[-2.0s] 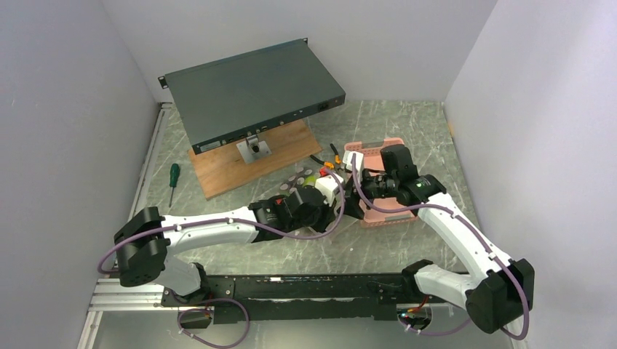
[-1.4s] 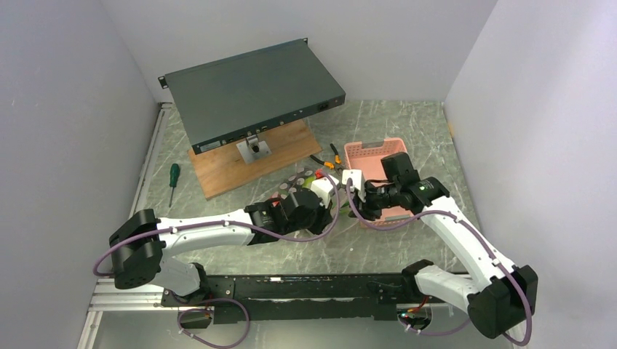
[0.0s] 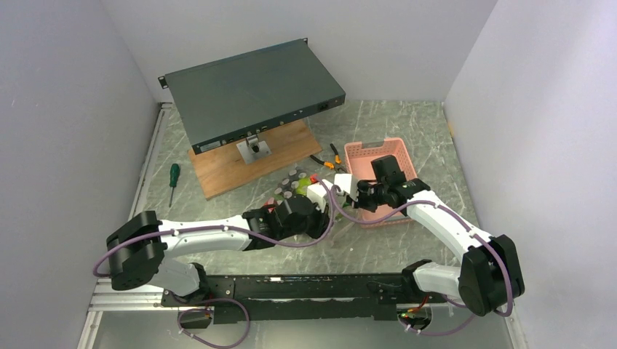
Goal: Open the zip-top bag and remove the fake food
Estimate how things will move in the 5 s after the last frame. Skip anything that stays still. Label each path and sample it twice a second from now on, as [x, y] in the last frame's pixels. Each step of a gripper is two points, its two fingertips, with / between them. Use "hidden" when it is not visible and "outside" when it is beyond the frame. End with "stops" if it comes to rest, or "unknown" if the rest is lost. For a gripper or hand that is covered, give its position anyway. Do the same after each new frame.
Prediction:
robot's left gripper: [332, 223]/[332, 223] [331, 223]/[331, 223] [331, 223]/[331, 223] [326, 225]/[326, 225] [325, 225]/[325, 225] [322, 230]/[323, 231] [325, 225]/[325, 225] [316, 222]/[322, 227] [300, 226]/[309, 231] [290, 226]/[302, 233] [285, 226]/[301, 235]
robot's right gripper: [351, 204]/[351, 202] [346, 212]/[347, 210] [346, 215]/[347, 202] [343, 206]/[343, 206] [337, 215]/[338, 209] [339, 225]/[341, 210] [339, 227]/[338, 213] [339, 225]/[338, 221] [339, 224]/[339, 218] [340, 222]/[340, 212] [341, 220]/[341, 220]

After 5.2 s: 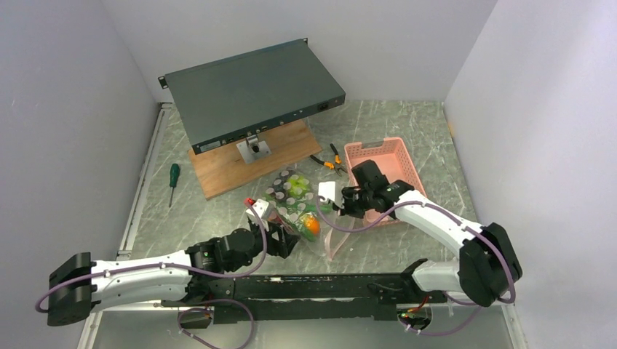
long thin green chili: [310, 205] [317, 209] [339, 213] [367, 214] [378, 212] [382, 187] [385, 178] [384, 176] [377, 185] [376, 191] [375, 193]
robot's left gripper: [280, 225]/[299, 235] [275, 223]/[295, 233] [273, 224]/[293, 233] [272, 225]/[292, 233] [272, 225]/[293, 233] [273, 224]/[295, 233] [274, 224]/[296, 235] [268, 219]/[289, 233] [270, 220]/[289, 239] [292, 223]/[309, 244] [332, 218]/[354, 236]
robot's right gripper: [340, 212]/[340, 211] [354, 218]/[354, 217] [379, 221]/[379, 221] [401, 218]/[401, 217] [415, 223]/[416, 222] [426, 215]/[427, 215] [420, 200]/[420, 200] [411, 191]/[411, 191] [403, 196]/[419, 187] [391, 202]/[406, 188] [383, 202]/[396, 186]

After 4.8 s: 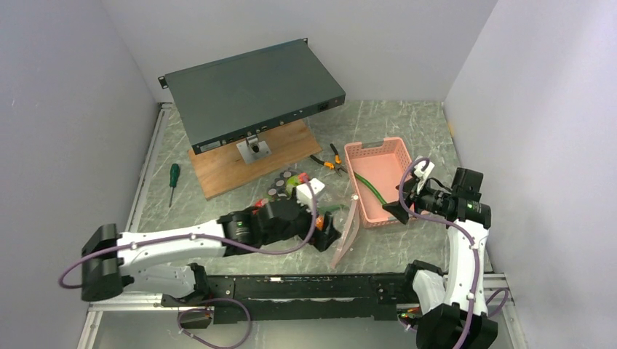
green-orange mango: [312, 222] hidden [312, 221] hidden hidden hidden hidden [313, 212] [312, 213] [311, 213] [314, 209]
red-orange fruit: [262, 209] [262, 209] [262, 209] [261, 208] [260, 207] hidden hidden hidden hidden [268, 219] [272, 221]
robot's left gripper: [319, 216]/[340, 234] [348, 222]/[370, 236] [334, 226]/[345, 233] [325, 223]/[325, 223] [335, 215]/[335, 215] [336, 206]/[336, 206] [337, 198]/[340, 199] [286, 203]/[306, 211] [257, 204]/[280, 203] [254, 207]/[275, 204] [263, 211]/[276, 210]
robot's right gripper: [383, 205]/[396, 187] [387, 192]/[402, 181] [387, 192]/[402, 182] [372, 217]/[379, 196] [350, 222]/[349, 208] [339, 209]/[340, 199] [333, 206]/[336, 192] [329, 210]/[333, 198] [327, 211]/[331, 200] [326, 210]/[330, 199] [321, 213]/[325, 201]

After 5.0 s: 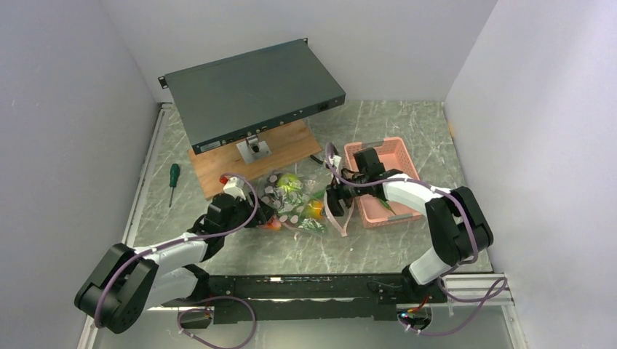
clear polka-dot zip-top bag: [302, 201] [300, 201] [299, 201] [295, 204] [290, 209] stops
green-orange mango: [314, 209] [316, 207] [317, 206] [320, 209] [326, 212] [334, 209] [351, 195] [369, 181] [379, 172] stops
green apple: [289, 184] [288, 182] [289, 183] [283, 186] [277, 190] stops
red-orange fruit: [272, 222] [275, 223] [275, 223] [267, 227] [261, 230] stops
dark purple grapes: [272, 190] [272, 189] [272, 188] [265, 191] [260, 194] stops
robot's left gripper: [263, 212]/[275, 210] [267, 211]/[275, 210] [269, 210]/[276, 209] [261, 213]/[268, 213] [253, 217]/[260, 216] stops
robot's right gripper: [320, 214]/[325, 202] [316, 218]/[323, 203] [315, 220]/[319, 210] [320, 218]/[323, 206] [335, 222]/[335, 209] [350, 218]/[350, 203] [365, 208]/[368, 194] [380, 197]/[387, 187] [383, 191]/[392, 184] stops

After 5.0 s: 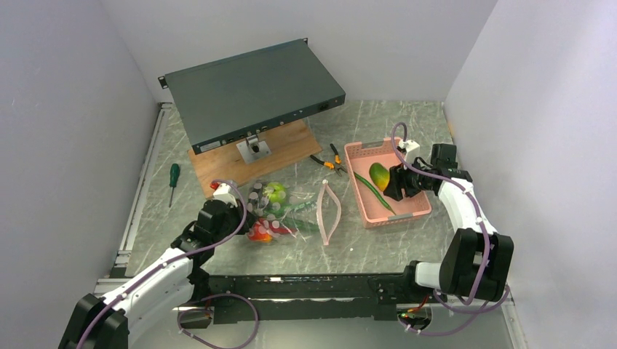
dark green cucumber: [293, 223] [293, 223] [294, 223] [296, 224] [297, 225] [297, 224] [297, 222] [298, 220] [299, 218] [305, 217] [308, 219]
robot's right gripper: [385, 192]/[397, 186] [383, 193]/[396, 185] [363, 206]/[368, 189] [339, 224]/[338, 210] [325, 226]/[325, 215] [320, 230]/[319, 217] [319, 235]/[318, 221] [318, 230]/[318, 226] [321, 226]/[320, 221] [329, 220]/[328, 215] [334, 219]/[333, 213]

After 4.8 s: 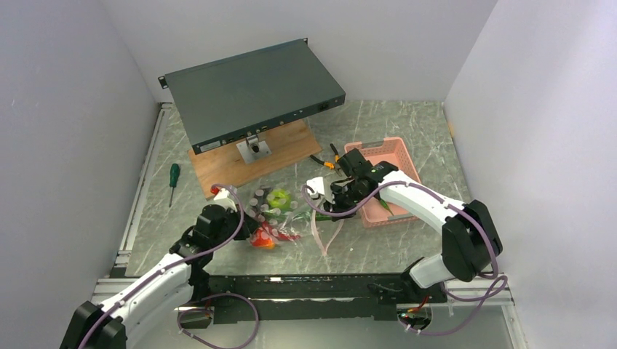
dark green cucumber: [310, 217] [304, 222] [300, 223] [322, 225] [343, 221] [352, 222] [355, 220] [362, 204] [371, 185] [376, 171] [375, 171]
dark purple grapes: [260, 201] [260, 204] [257, 204] [254, 205] [252, 206] stops
robot's right gripper: [333, 219]/[332, 214] [333, 220]/[332, 215] [334, 225]/[333, 220] [351, 229]/[350, 223] [376, 224]/[375, 219] [388, 230]/[388, 224] [393, 231]/[393, 225] [398, 225]/[399, 220] [403, 209]/[406, 204] [399, 197]/[402, 194] [394, 198]/[397, 195]

